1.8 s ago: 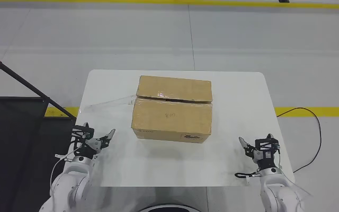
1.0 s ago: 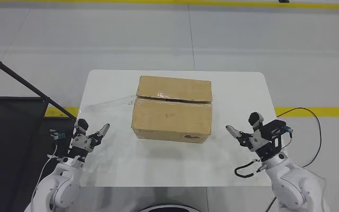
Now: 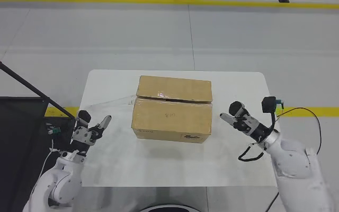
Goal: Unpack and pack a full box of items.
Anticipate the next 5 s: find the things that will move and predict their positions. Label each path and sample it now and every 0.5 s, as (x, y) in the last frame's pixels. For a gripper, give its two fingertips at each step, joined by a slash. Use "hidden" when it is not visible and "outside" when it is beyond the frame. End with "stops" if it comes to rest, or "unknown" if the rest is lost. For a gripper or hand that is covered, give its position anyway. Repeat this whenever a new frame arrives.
robot's left gripper: (81, 112)/(110, 117) (79, 113)/(104, 117) (80, 113)/(104, 117) (84, 113)/(109, 119) (96, 115)/(122, 127) (112, 122)/(137, 141) (113, 123)/(138, 142) (119, 121)/(142, 141) (125, 122)/(147, 144) (129, 124)/(151, 146) (131, 125)/(153, 149)
robot's right gripper: (220, 116)/(232, 104) (214, 111)/(217, 103) (212, 114)/(210, 104) (219, 130)/(206, 113) (201, 161)/(194, 137) (200, 162)/(194, 137) (207, 146)/(196, 126) (210, 127)/(198, 116) (208, 113)/(199, 109) (211, 113)/(200, 109) (212, 105)/(198, 110)

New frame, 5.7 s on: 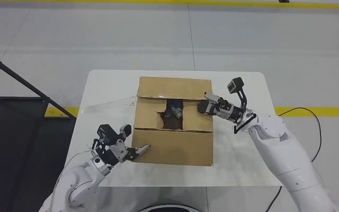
robot's left gripper: (127, 124)/(150, 146) (123, 124)/(146, 145) (119, 124)/(143, 143) (120, 123)/(144, 141) (124, 121)/(148, 140) (113, 115)/(136, 130) (96, 113)/(120, 114) (93, 115)/(114, 117) (91, 119)/(111, 126) (89, 122)/(109, 131) (79, 124)/(101, 127)
robot's right gripper: (206, 93)/(198, 106) (208, 82)/(201, 96) (215, 61)/(206, 77) (211, 50)/(205, 66) (205, 51)/(206, 68) (207, 50)/(205, 67) (185, 70)/(183, 82) (166, 89)/(172, 101) (161, 87)/(165, 102) (146, 79)/(151, 92) (126, 76)/(138, 84)

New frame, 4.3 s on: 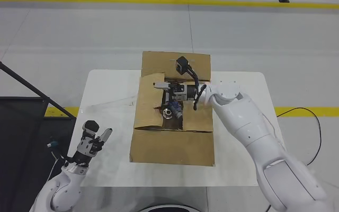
robot's left gripper: (90, 121)/(111, 130) (84, 123)/(105, 129) (76, 119)/(104, 121) (84, 103)/(116, 111) (78, 103)/(111, 108) (72, 109)/(106, 112) (69, 114)/(104, 116) (46, 123)/(81, 120) (39, 126)/(73, 122) (38, 125)/(71, 121) (30, 121)/(61, 119)
robot's right gripper: (155, 83)/(158, 98) (132, 75)/(141, 84) (129, 74)/(141, 83) (143, 74)/(151, 84) (145, 76)/(153, 85) (143, 76)/(151, 85) (132, 78)/(142, 86) (111, 84)/(129, 89) (105, 89)/(126, 93) (104, 90)/(124, 94) (107, 93)/(123, 91)

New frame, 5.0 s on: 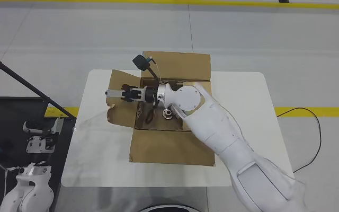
robot's left gripper: (30, 121)/(61, 119) (48, 100)/(85, 113) (118, 87)/(152, 115) (126, 87)/(160, 115) (160, 87)/(190, 107) (171, 100)/(198, 108) (174, 109)/(199, 109) (182, 111)/(205, 109) (185, 106)/(209, 108) (205, 103)/(235, 110) (219, 106)/(251, 111)
robot's right gripper: (107, 93)/(123, 91) (155, 117)/(159, 99) (219, 131)/(210, 109) (222, 130)/(213, 110) (239, 129)/(227, 107) (255, 124)/(240, 106) (256, 120)/(240, 104) (256, 121)/(239, 104) (258, 122)/(241, 104) (283, 123)/(262, 102) (315, 127)/(289, 105)

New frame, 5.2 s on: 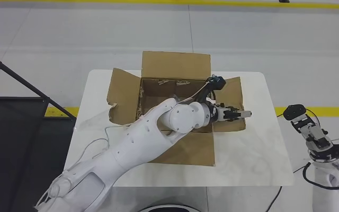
robot's left gripper: (221, 109)/(252, 114) (220, 113)/(253, 118) (225, 104)/(259, 109) (179, 81)/(209, 81) (110, 89)/(120, 82) (84, 99)/(83, 93) stops
robot's right gripper: (315, 127)/(289, 105) (315, 127)/(289, 105) (315, 126)/(289, 105) (271, 116)/(267, 92) (197, 109)/(213, 87) (174, 112)/(195, 93) (167, 116)/(190, 96) (166, 116)/(189, 98) (165, 118)/(188, 102) (167, 120)/(188, 105) (172, 117)/(182, 109)

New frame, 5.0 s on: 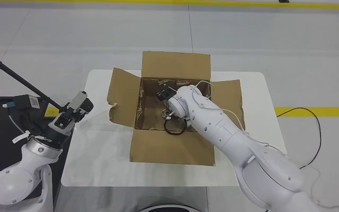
clear plastic bottle with blue label: hidden hidden (173, 106) (193, 96) (239, 93) (254, 100) (259, 107) (260, 108) (257, 108) (254, 110) (251, 112)
robot's right gripper: (172, 117)/(182, 109) (170, 114)/(179, 107) (169, 113)/(176, 106) (177, 102)/(187, 95) (228, 95)/(242, 93) (251, 101)/(262, 102) (252, 111)/(260, 112) (253, 112)/(261, 114) (249, 111)/(261, 113) (244, 110)/(270, 114) (245, 93)/(279, 92)

